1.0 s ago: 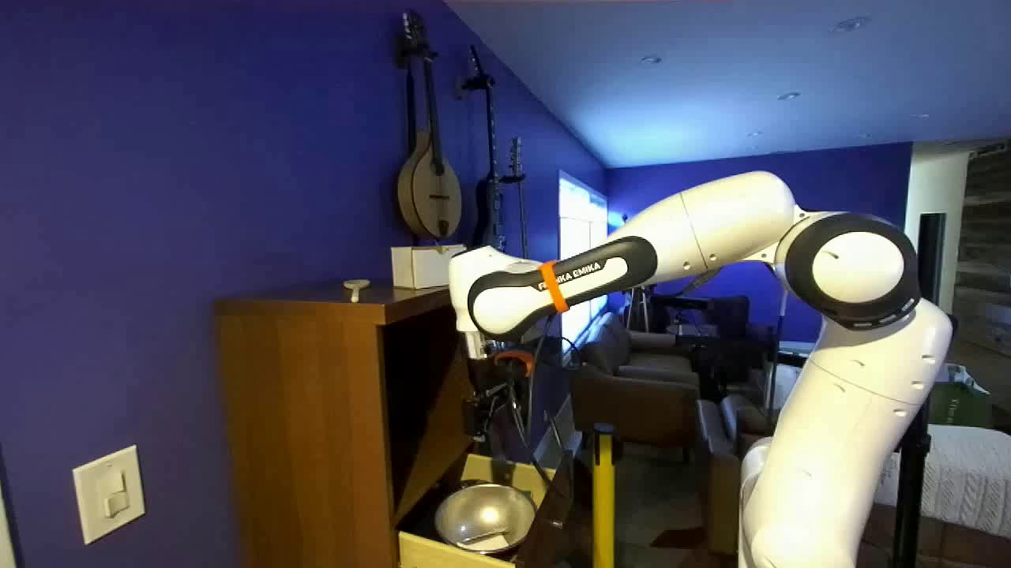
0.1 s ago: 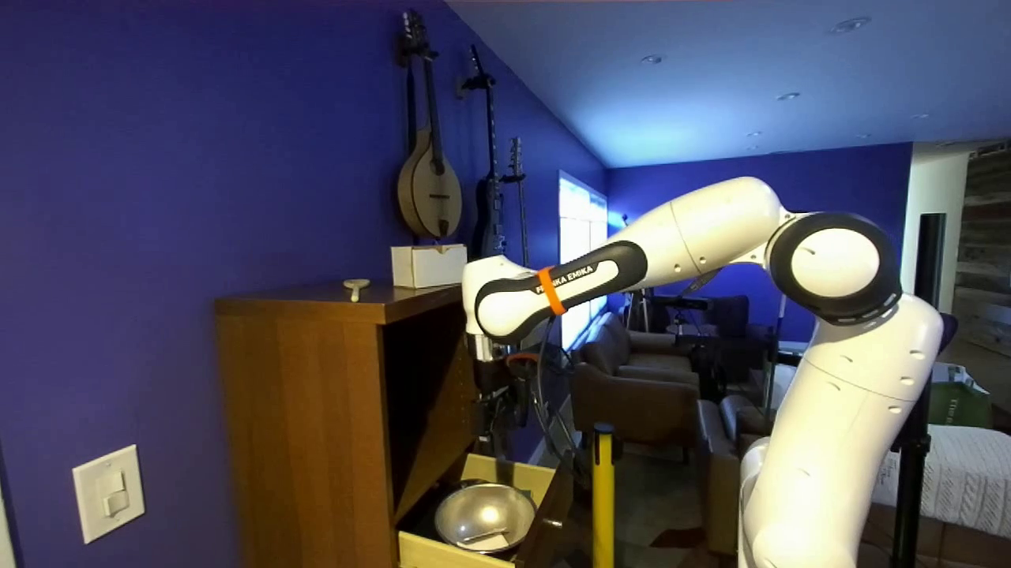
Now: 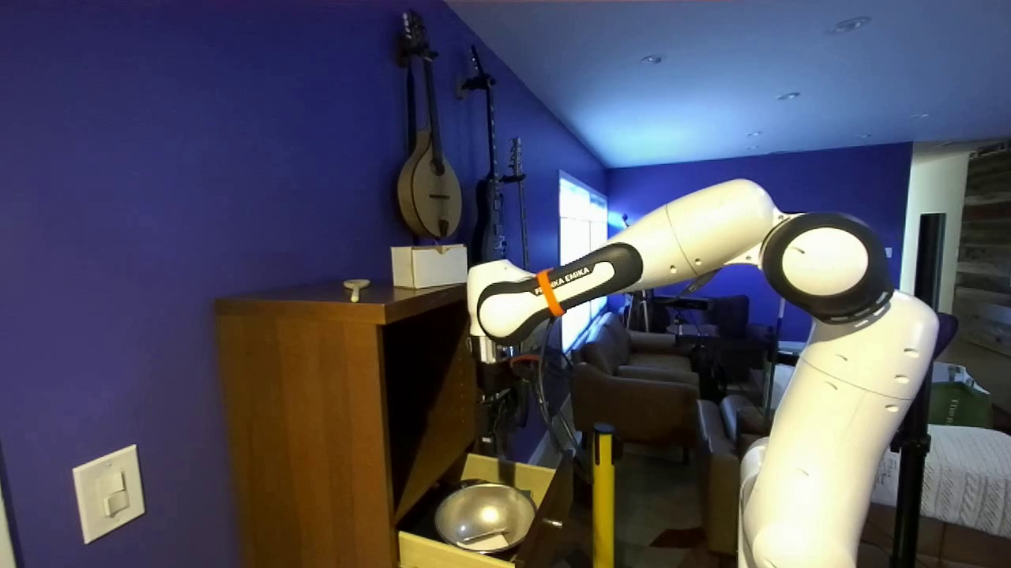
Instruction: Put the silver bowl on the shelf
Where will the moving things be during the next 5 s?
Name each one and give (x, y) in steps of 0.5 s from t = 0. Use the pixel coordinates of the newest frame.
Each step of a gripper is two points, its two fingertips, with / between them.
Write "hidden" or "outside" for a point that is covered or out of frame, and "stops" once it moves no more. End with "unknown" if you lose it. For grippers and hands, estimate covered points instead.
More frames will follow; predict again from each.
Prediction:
silver bowl: (485, 519) (485, 519) (485, 519) (485, 519) (485, 519) (485, 518) (486, 517) (487, 515) (475, 506) (467, 486) (466, 460)
gripper: (511, 430)/(493, 450) (522, 450)/(510, 465) (527, 457)/(512, 473) (538, 473)/(521, 488) (535, 481)/(518, 495) (529, 498)/(519, 507) (526, 499)/(522, 502) (521, 492)/(519, 494) (511, 488)/(509, 489) (508, 481)/(505, 481) (509, 443)/(507, 443)

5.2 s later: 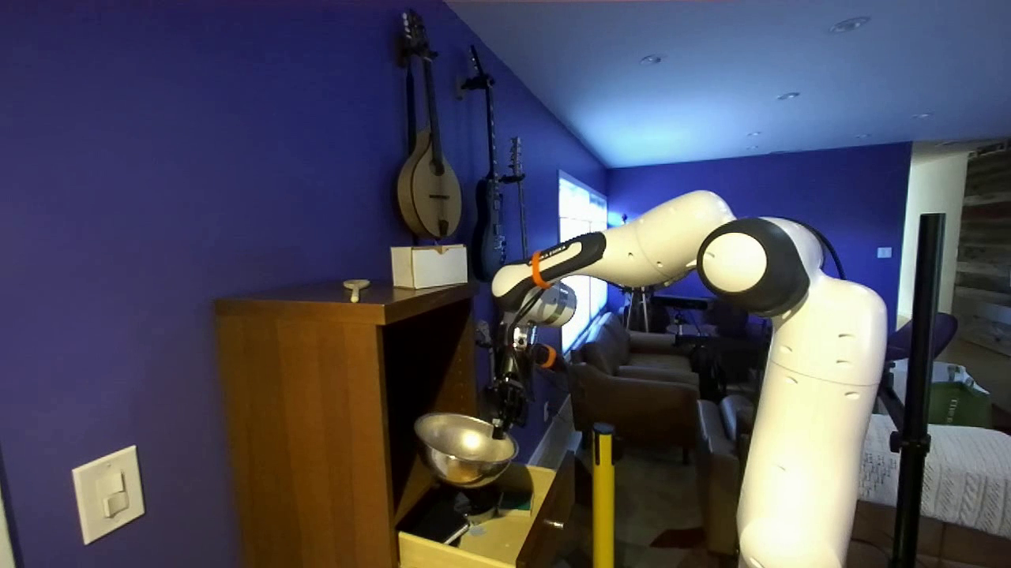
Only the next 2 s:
silver bowl: (466, 450) (452, 440) (430, 420) (412, 431) (398, 443)
gripper: (503, 439)/(501, 439) (498, 434)/(495, 433) (473, 427)/(469, 425) (450, 439)/(447, 438) (455, 438)/(436, 429)

